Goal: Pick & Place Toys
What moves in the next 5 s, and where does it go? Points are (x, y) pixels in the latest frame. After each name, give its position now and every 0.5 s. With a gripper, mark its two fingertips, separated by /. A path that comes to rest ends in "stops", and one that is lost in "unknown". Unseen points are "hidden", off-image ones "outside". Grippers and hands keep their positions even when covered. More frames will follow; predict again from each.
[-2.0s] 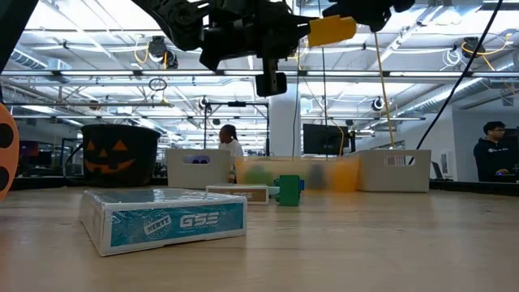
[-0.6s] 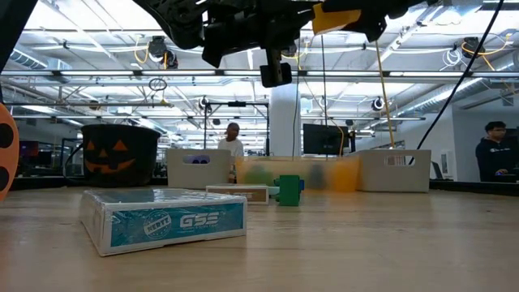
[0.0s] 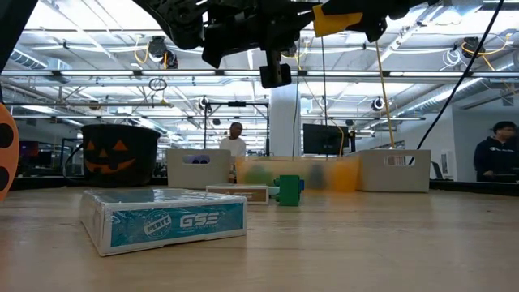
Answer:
yellow toy block: (337, 19) (337, 19) (338, 26) (345, 31) (326, 46) (295, 85) (280, 115) (281, 141) (276, 155) hidden hidden
robot's left gripper: (317, 7)/(317, 3) (321, 11)/outside (312, 32)/(310, 1) (292, 40)/(288, 12) (269, 26)/(261, 3) outside outside outside stops
robot's right gripper: (322, 15)/(320, 26) (322, 16)/(321, 26) (323, 22)/(322, 33) (335, 34)/(337, 44) (313, 47)/(317, 55) (284, 91)/(289, 96) (274, 121)/(279, 125) (277, 147)/(281, 149) (272, 162)/(275, 162) (279, 178)/(282, 177) (278, 184)/(282, 183)

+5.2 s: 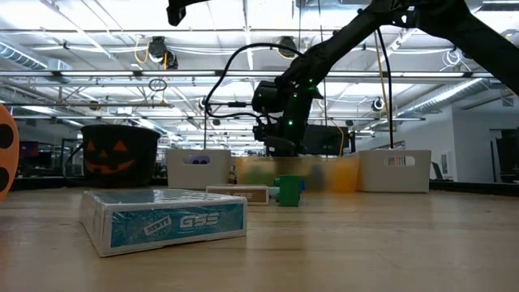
robot's left gripper: outside outside outside outside outside outside (256, 38)/(266, 8) (241, 99)/(262, 71) (157, 72)/(186, 36) (29, 39)/(37, 2) outside
robot's right gripper: (279, 185)/(283, 184) (272, 171)/(279, 171) (266, 120)/(272, 122) (262, 29)/(271, 41) outside/(278, 0) (266, 18)/(277, 40) (324, 54)/(329, 70) (374, 42)/(368, 62) (416, 67)/(405, 89) (399, 30)/(384, 57) (373, 21)/(366, 50)

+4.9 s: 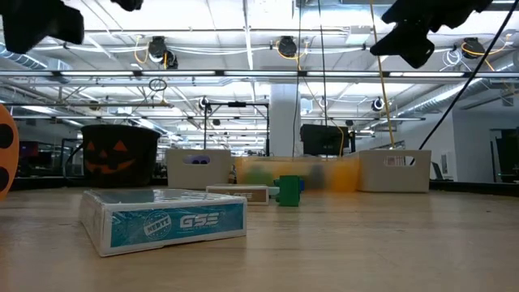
robot's left gripper: outside outside outside (24, 91)/(10, 51) outside outside outside outside outside outside outside
robot's right gripper: (383, 24)/(372, 53) (338, 5)/(339, 37) (327, 12)/(333, 41) (327, 13)/(333, 41) (327, 14)/(334, 42) (327, 15)/(333, 42) (327, 15)/(333, 42) (328, 16)/(334, 42) (329, 26)/(337, 51) (334, 54)/(343, 77) (332, 50)/(339, 75)

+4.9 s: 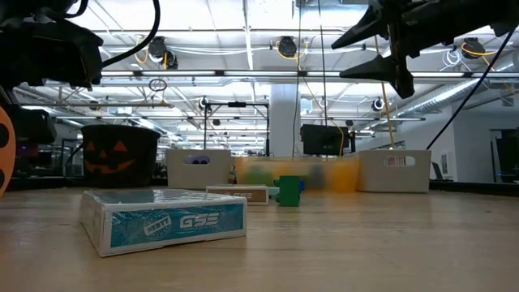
large orange foam die: (1, 152) (2, 152) (2, 152) (52, 130) (102, 107) (152, 85) (185, 99) (218, 112) (204, 127) (201, 140) (200, 152)
robot's left gripper: outside outside outside outside (49, 93)/(41, 58) (146, 90)/(151, 65) (201, 77)/(205, 67) (204, 103)/(210, 96) (191, 117)/(197, 112) (191, 130)/(197, 125) (189, 136)/(196, 131)
robot's right gripper: (332, 50)/(339, 75) (331, 48)/(339, 74) (331, 48)/(339, 74) (331, 48)/(339, 74) (331, 48)/(339, 74) (331, 48)/(338, 73) (329, 46)/(335, 70) (321, 34)/(323, 61) (322, 34)/(322, 62) (322, 35)/(322, 62) (322, 38)/(323, 65)

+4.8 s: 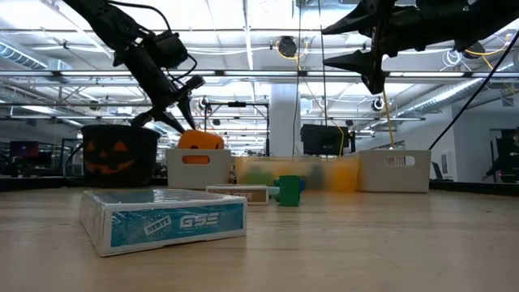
large orange foam die: (201, 149) (197, 155) (194, 161) stops
green toy block: (288, 191) (288, 191) (288, 191) (288, 191) (288, 191) (288, 191) (288, 191) (288, 191) (301, 193) (309, 195) (313, 194)
robot's left gripper: (190, 135)/(197, 131) (189, 136)/(196, 131) (186, 138)/(198, 130) (211, 118)/(222, 100) (234, 23)/outside outside (184, 11)/outside (185, 12)/outside (187, 12)/outside stops
robot's right gripper: (322, 35)/(322, 62) (323, 39)/(324, 66) (323, 39)/(324, 66) (322, 35)/(322, 62) outside/(316, 1) outside/(299, 14) (277, 98)/(303, 120) (288, 161)/(319, 173) (282, 175)/(312, 185) (282, 184)/(312, 193) (290, 186)/(322, 197)

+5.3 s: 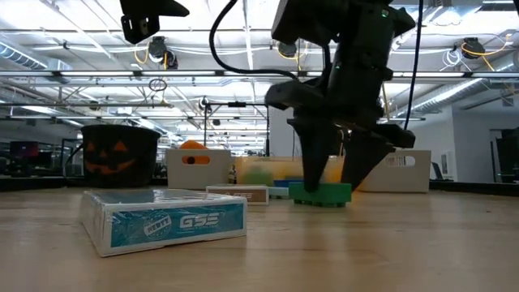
green toy block: (319, 194) (326, 193) (307, 134) hidden hidden hidden hidden hidden hidden hidden hidden
robot's left gripper: (188, 14)/outside (188, 14)/outside (188, 15)/outside outside outside outside outside outside outside outside outside
robot's right gripper: (312, 194)/(342, 200) (332, 205)/(349, 207) (311, 168)/(326, 174) outside/(279, 4) outside outside outside outside outside outside outside

